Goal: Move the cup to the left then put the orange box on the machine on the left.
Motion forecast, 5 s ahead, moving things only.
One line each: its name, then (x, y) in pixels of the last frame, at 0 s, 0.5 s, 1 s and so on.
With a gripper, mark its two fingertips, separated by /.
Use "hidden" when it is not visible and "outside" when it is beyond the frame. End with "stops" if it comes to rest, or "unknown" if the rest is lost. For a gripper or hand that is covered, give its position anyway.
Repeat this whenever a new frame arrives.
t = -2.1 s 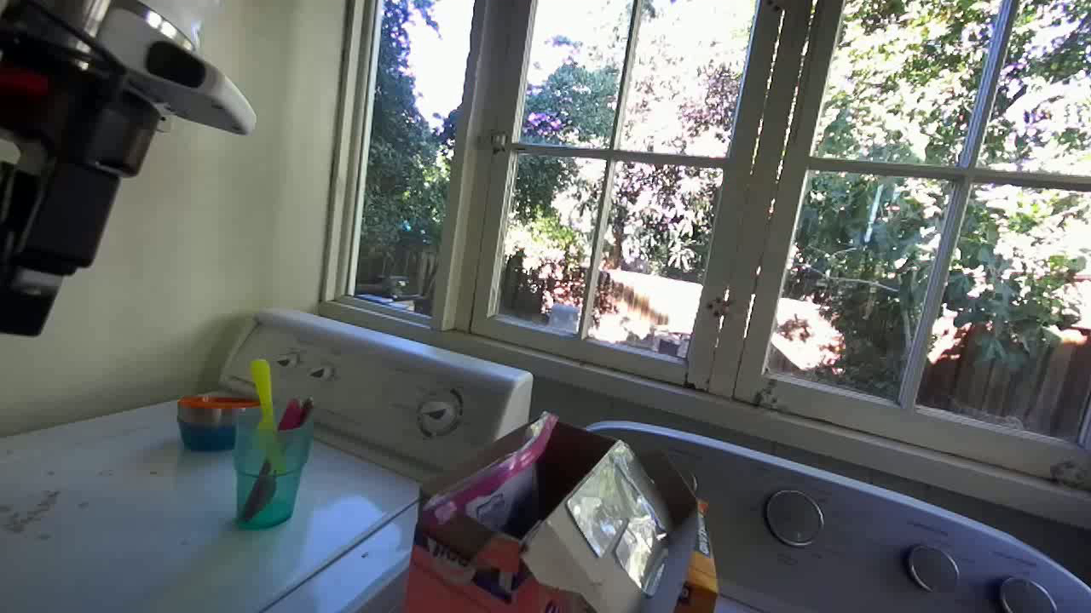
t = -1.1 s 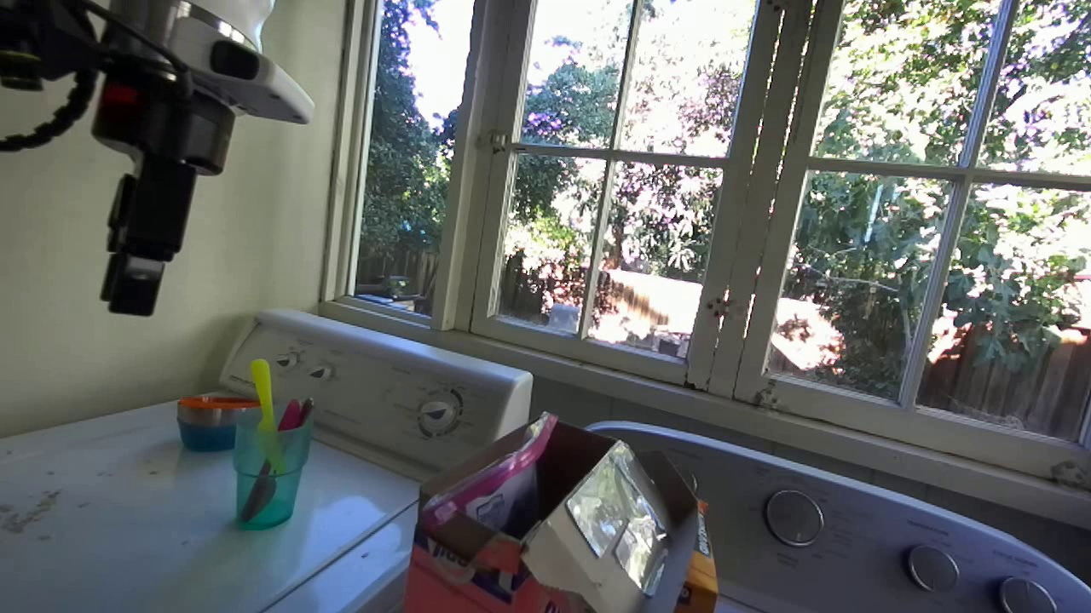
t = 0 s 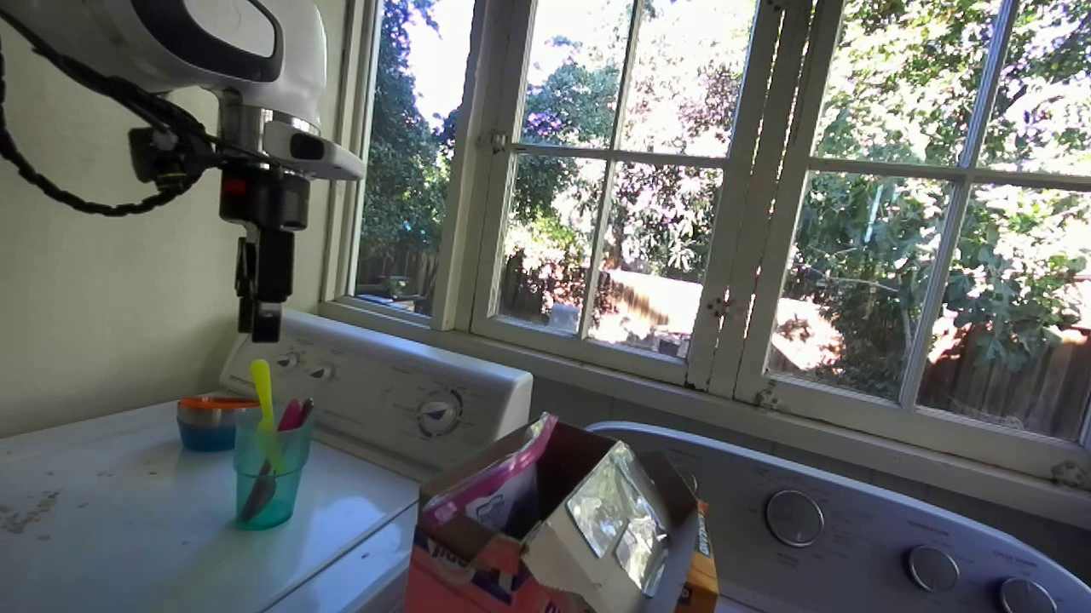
green plastic cup: (271, 470) (271, 470) (271, 470) (271, 470) (271, 470) (273, 461) (276, 443) (256, 408) (191, 339) (95, 259) (83, 252)
gripper: (263, 343)/(249, 334) (317, 369)/(281, 351) (302, 417)/(258, 397) (302, 443)/(259, 422) (308, 460)/(273, 441) (305, 453)/(293, 446) (294, 443)/(291, 442) (305, 384)/(303, 383) (227, 315)/(225, 315) (115, 224)/(113, 223) (103, 223)/(101, 223)

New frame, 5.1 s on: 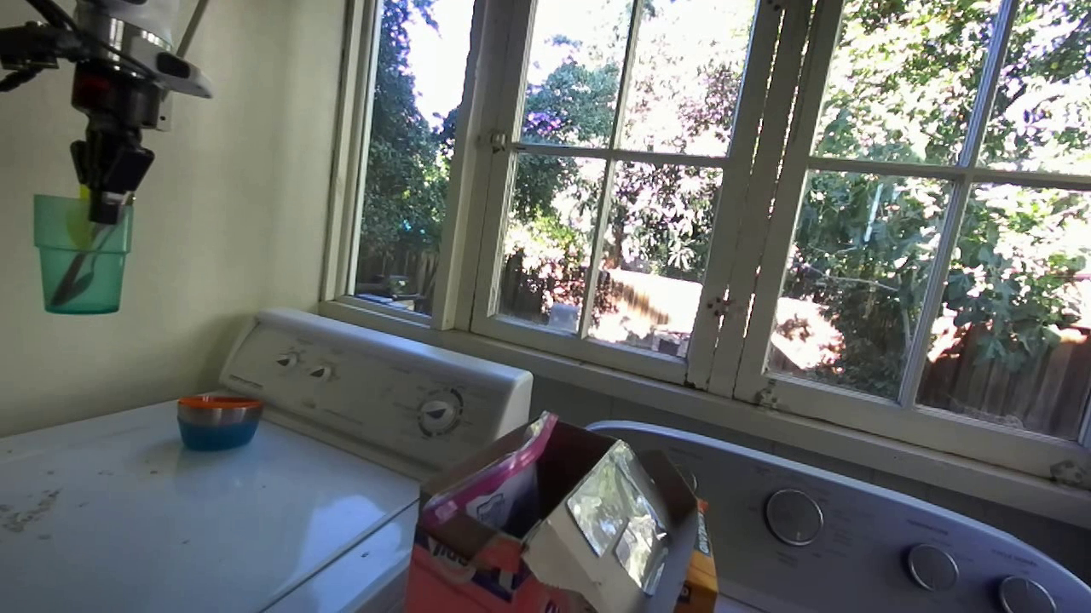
green plastic cup: (82, 252) (78, 278) (77, 303) (83, 328) (89, 352) (100, 370) (112, 387) (123, 404) stops
gripper: (105, 223)/(103, 223) (104, 241)/(102, 240) (100, 285)/(97, 285) (101, 324)/(98, 324) (114, 323)/(112, 323) (137, 366)/(134, 366) (147, 376)/(145, 376) (140, 391)/(120, 388) (153, 384)/(105, 377) (157, 349)/(116, 344) (74, 338)/(56, 341)

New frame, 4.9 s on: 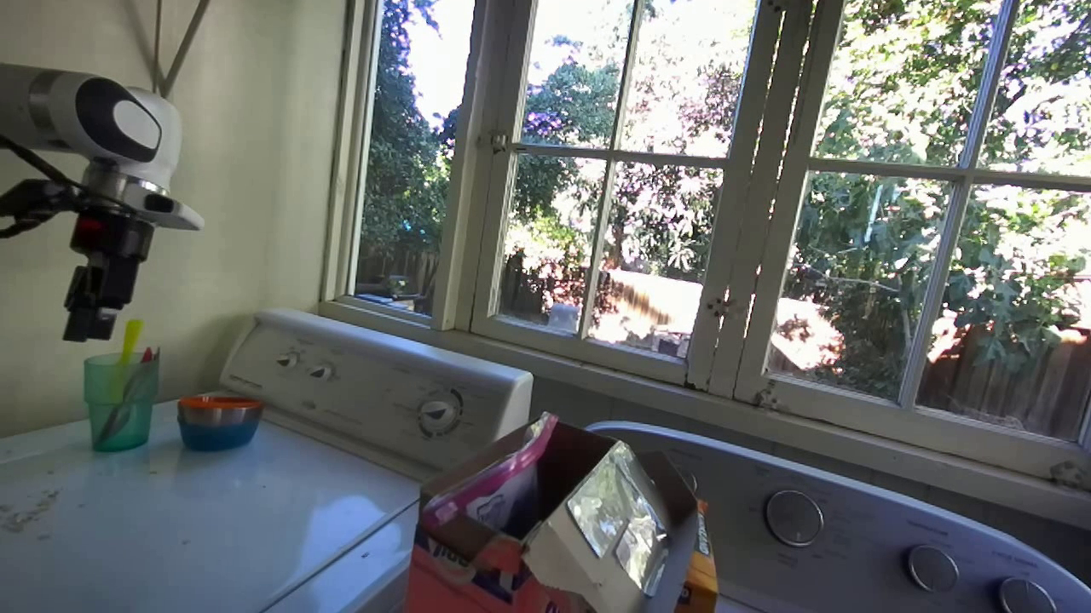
gripper: (95, 339)/(73, 340) (31, 338)/(18, 343) (100, 377)/(74, 379) (298, 434)/(255, 425) (310, 433)/(267, 425) (419, 453)/(373, 447) (442, 446)/(395, 440) (492, 448)/(439, 442) (501, 457)/(447, 444) (514, 503)/(464, 477) (503, 504)/(476, 488)

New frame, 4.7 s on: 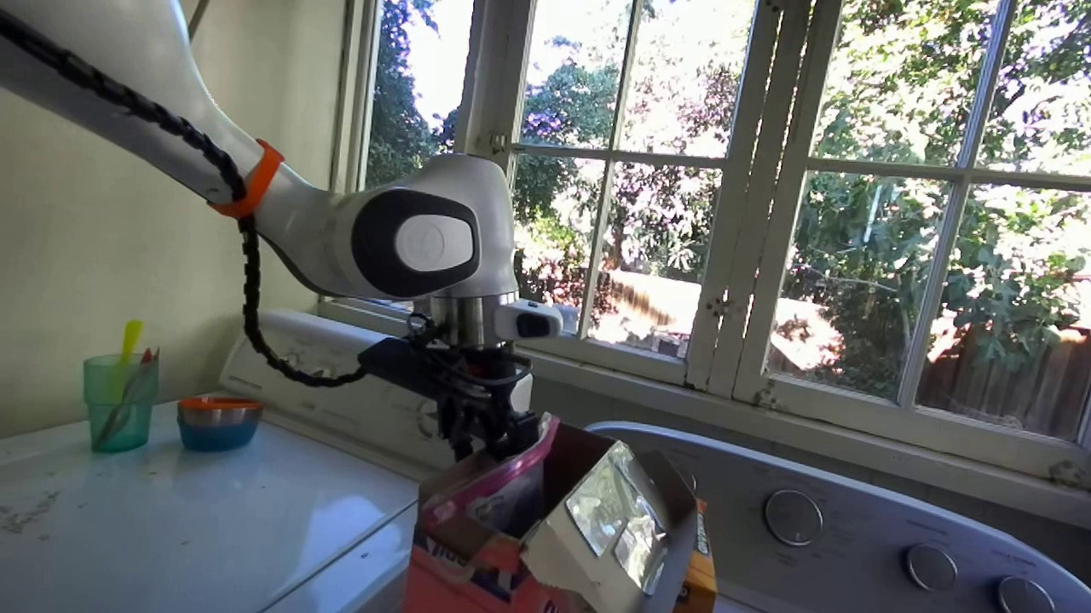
orange Tide box: (542, 548) (539, 548) (544, 555) (550, 560) (568, 526) (495, 446) (427, 398) (435, 404) (427, 416) (426, 415) (421, 402)
gripper: (513, 506)/(467, 479) (500, 500)/(483, 489) (498, 496)/(494, 494) (522, 499)/(520, 497) (541, 442)/(538, 441) (482, 371)/(479, 371) (406, 312)/(403, 312) (412, 347)/(408, 348) (384, 359)/(380, 360) (379, 369)/(375, 370) (375, 371)/(373, 372)

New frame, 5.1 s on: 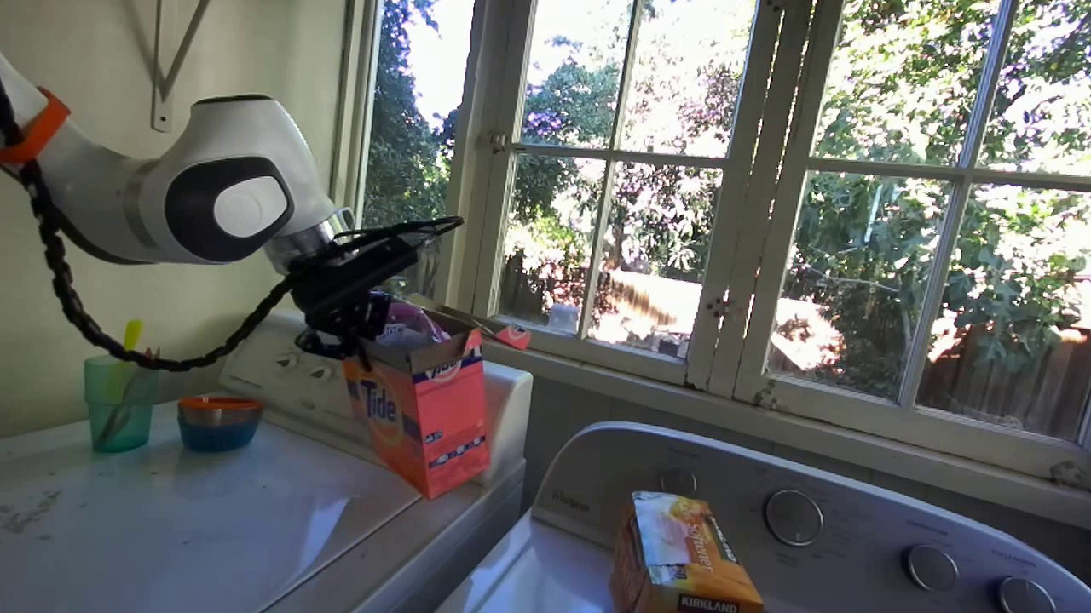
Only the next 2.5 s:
orange Tide box: (418, 397) (372, 384) (347, 387) (368, 403) (356, 422) (347, 434)
gripper: (372, 367)/(369, 369) (338, 361)/(336, 363) (307, 361)/(305, 363) (337, 376)/(335, 378) (318, 388)/(316, 390) (333, 363)/(309, 379)

